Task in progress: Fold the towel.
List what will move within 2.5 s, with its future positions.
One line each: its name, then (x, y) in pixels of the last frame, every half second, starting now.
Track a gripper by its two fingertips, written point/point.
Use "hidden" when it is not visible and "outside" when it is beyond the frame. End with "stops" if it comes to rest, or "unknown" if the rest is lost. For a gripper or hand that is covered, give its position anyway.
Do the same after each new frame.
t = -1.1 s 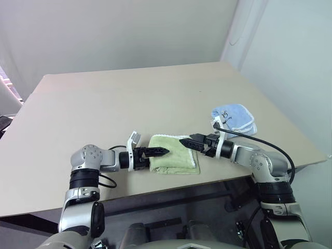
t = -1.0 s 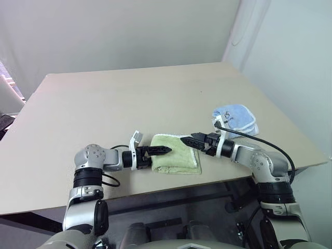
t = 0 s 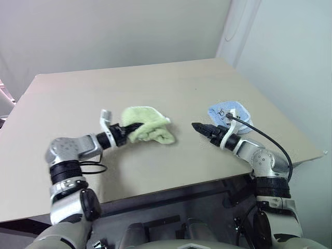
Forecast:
green towel: (147, 125) (66, 114) (51, 133) (53, 138) stops
left gripper: (144, 123)/(143, 125) (66, 112)/(66, 113) (54, 132)/(54, 134) (54, 135)/(55, 142) (80, 130)/(70, 141) (109, 126)/(90, 130)
right gripper: (191, 123)/(193, 123) (185, 122)/(194, 121) (180, 125)/(191, 122) (178, 129)/(190, 124) (181, 128)/(192, 121) (186, 125)/(197, 116)

